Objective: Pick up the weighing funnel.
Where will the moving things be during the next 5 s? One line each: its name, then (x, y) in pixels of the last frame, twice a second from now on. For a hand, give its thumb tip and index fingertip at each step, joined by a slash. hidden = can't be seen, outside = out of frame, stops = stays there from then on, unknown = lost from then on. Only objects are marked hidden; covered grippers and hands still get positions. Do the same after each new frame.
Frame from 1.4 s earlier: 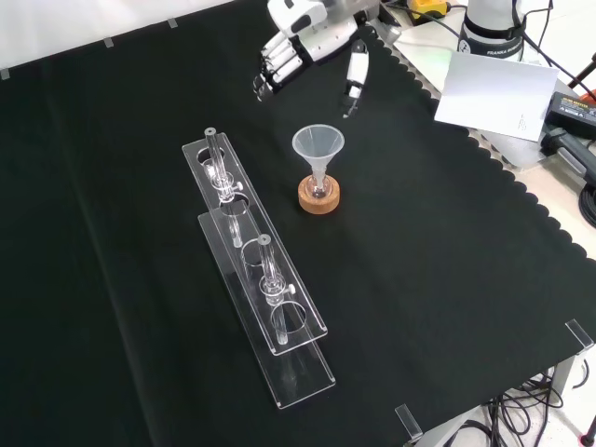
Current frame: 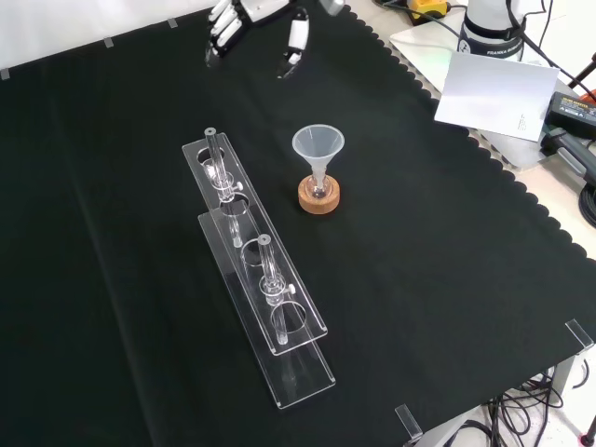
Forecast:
white five-fingered robot hand: (280, 76)/(211, 65) (268, 101)/(201, 96) (261, 123)/(195, 121) (260, 140)/(198, 136) (253, 153)/(193, 150) (248, 164)/(189, 166) (245, 168)/(187, 174) (241, 170)/(186, 176) (237, 171)/(185, 178) (232, 170)/(187, 178) (229, 168)/(190, 176)

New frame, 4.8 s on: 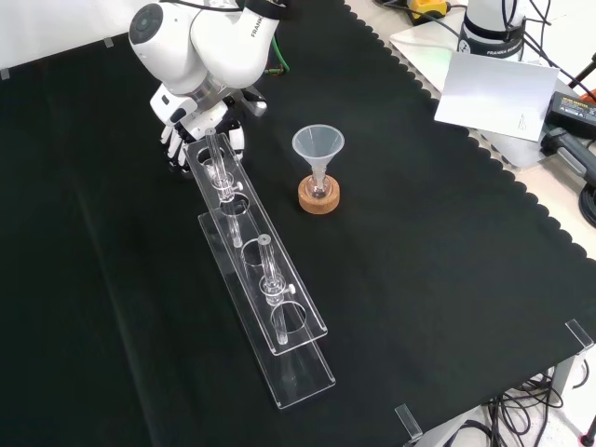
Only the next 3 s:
small glass weighing funnel: (211, 170) (211, 170) (210, 171) (213, 171) (210, 161) (210, 145) (212, 120)
white five-fingered robot hand: (230, 169)/(189, 176) (228, 168)/(191, 175) (226, 169)/(193, 176) (228, 171)/(198, 178) (225, 162)/(195, 169) (225, 148)/(194, 153) (228, 128)/(197, 128)

